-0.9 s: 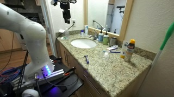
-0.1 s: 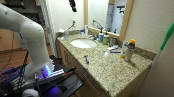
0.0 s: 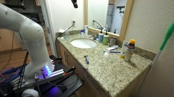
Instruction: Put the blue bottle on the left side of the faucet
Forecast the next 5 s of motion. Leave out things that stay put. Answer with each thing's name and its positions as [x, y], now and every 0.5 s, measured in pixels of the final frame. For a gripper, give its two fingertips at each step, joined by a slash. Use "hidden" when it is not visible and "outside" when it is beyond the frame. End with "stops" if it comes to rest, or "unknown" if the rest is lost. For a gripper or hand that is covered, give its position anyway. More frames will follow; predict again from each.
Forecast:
gripper: [77, 8]/[76, 8] [78, 8]/[76, 8] [83, 18]/[81, 18] [85, 20]/[83, 20] [92, 22]/[90, 21] [94, 24]/[91, 24] [100, 25]/[97, 25] [101, 27]/[98, 27] [103, 30]/[100, 29] [103, 31]/[100, 31] [103, 32]/[100, 31]

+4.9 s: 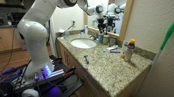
blue pump soap bottle: [101, 37] [101, 37] [101, 36] [100, 30] [92, 22] [87, 19] [88, 25] [89, 26] [91, 30] [91, 31] [90, 33]
gripper: [103, 32]/[100, 31] [103, 32]/[101, 32] [102, 32]/[101, 32] [101, 25]/[100, 25] [94, 12]/[93, 12] [88, 12]/[87, 12] [89, 20]/[88, 20] [90, 21]/[89, 21] [91, 25]/[91, 25] [91, 27]/[91, 26] [91, 29]/[90, 29]

